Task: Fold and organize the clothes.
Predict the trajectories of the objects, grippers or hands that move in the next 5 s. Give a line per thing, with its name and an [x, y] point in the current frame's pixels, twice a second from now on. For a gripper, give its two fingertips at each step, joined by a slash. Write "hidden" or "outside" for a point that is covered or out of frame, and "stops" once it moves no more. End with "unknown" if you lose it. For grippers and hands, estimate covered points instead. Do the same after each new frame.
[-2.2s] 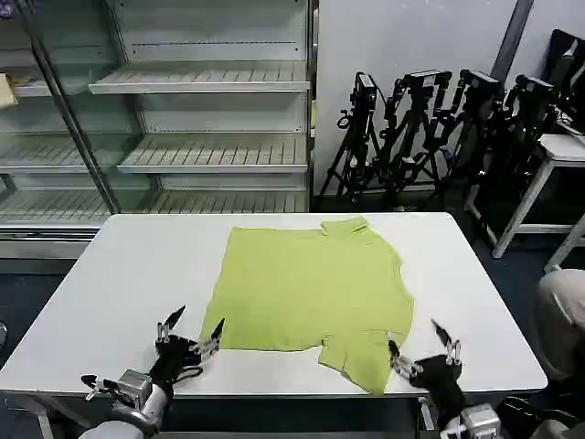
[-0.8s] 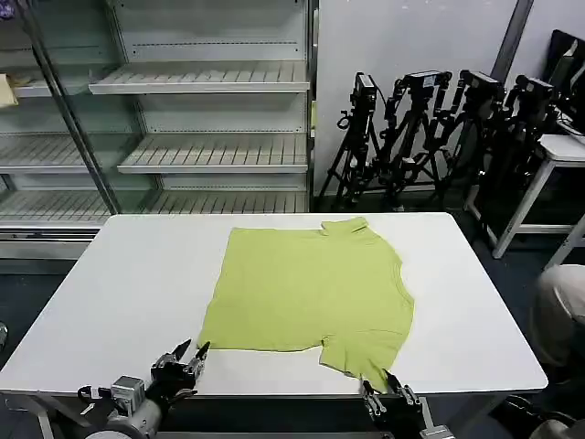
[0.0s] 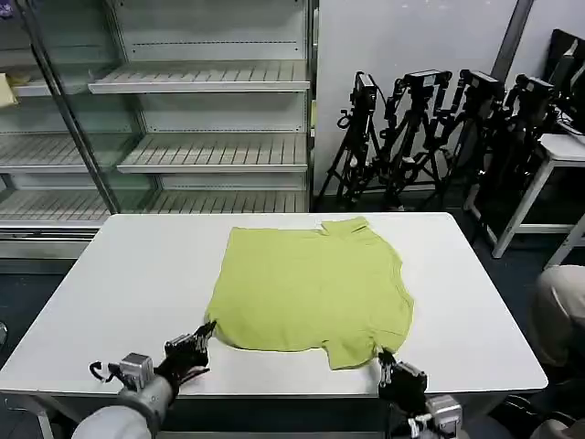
lime green t-shirt: [313, 291] [310, 292] [308, 293] [305, 294] [302, 295] [300, 296] [297, 297] [295, 298] [292, 299] [290, 300] [287, 301]
robot's left gripper: [215, 313]/[215, 313] [221, 280]/[222, 280] [222, 267]/[223, 267] [207, 274]/[235, 274] [200, 277]/[228, 277] [213, 291]/[214, 291] [216, 298]/[217, 298] [218, 302]/[218, 302] [211, 314]/[212, 314] [206, 319]/[206, 319] [204, 316]/[205, 316]
robot's right gripper: [382, 329]/[382, 329] [375, 289]/[375, 289] [373, 275]/[373, 275] [364, 275]/[394, 268] [382, 288]/[413, 282] [405, 303]/[405, 303] [407, 308]/[407, 308] [408, 313]/[408, 313] [409, 333]/[409, 333] [397, 326]/[430, 320] [401, 311]/[401, 311]

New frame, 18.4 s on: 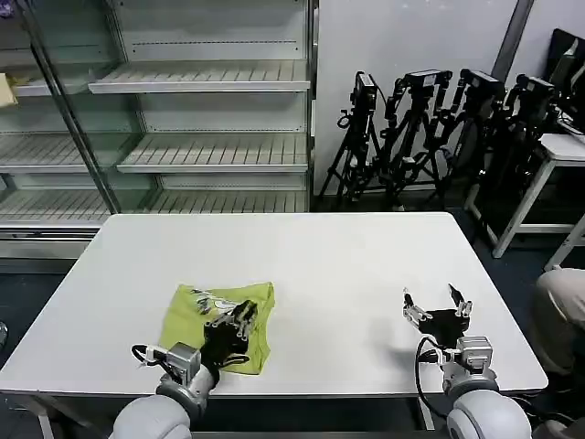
lime green t-shirt: [219, 327] [219, 327] [219, 327] [217, 327] [213, 327] [208, 326] [154, 318] [96, 308] [150, 308] [214, 305] [255, 305]
robot's left gripper: [236, 297]/[269, 309] [240, 278]/[275, 289] [170, 289]/[205, 292] [160, 310]/[192, 308] [179, 316]/[180, 316] [184, 317]/[184, 317] [122, 301]/[122, 301] [59, 253]/[60, 253] [212, 295]/[213, 295] [269, 277]/[269, 278] [281, 267]/[314, 267]
robot's right gripper: [409, 287]/[445, 284] [407, 286]/[444, 282] [412, 282]/[449, 279] [415, 284]/[452, 280] [412, 282]/[449, 279] [411, 284]/[447, 280] [405, 280]/[442, 276] [399, 280]/[435, 276] [410, 280]/[446, 277] [424, 270]/[461, 267] [430, 255]/[467, 250]

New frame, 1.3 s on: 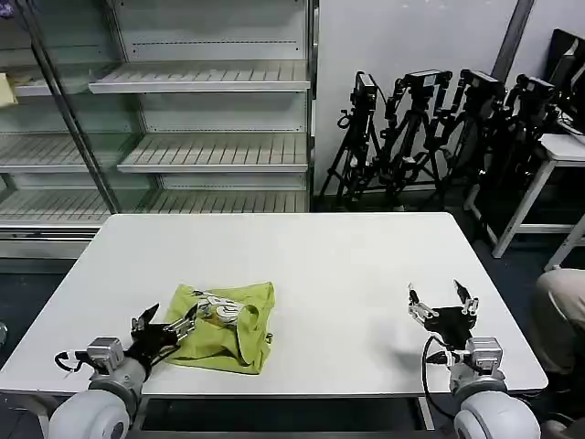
lime green t-shirt: [219, 327] [215, 327] [210, 326] [205, 326] [77, 307] [124, 309] [188, 306] [245, 304] [271, 306] stops
robot's left gripper: [161, 303]/[194, 303] [176, 314]/[176, 314] [182, 318]/[183, 318] [164, 310]/[164, 310] [40, 265]/[40, 265] [163, 284]/[163, 284] [252, 284]/[253, 284] [272, 271]/[305, 273] [294, 265]/[328, 265] [224, 245]/[257, 248] [160, 243]/[194, 248]
robot's right gripper: [414, 284]/[451, 281] [415, 283]/[452, 280] [411, 283]/[447, 279] [411, 281]/[447, 277] [398, 279]/[433, 275] [405, 281]/[441, 277] [419, 276]/[456, 273] [428, 258]/[465, 254] [431, 252]/[467, 247] [410, 246]/[445, 241] [372, 246]/[405, 240]

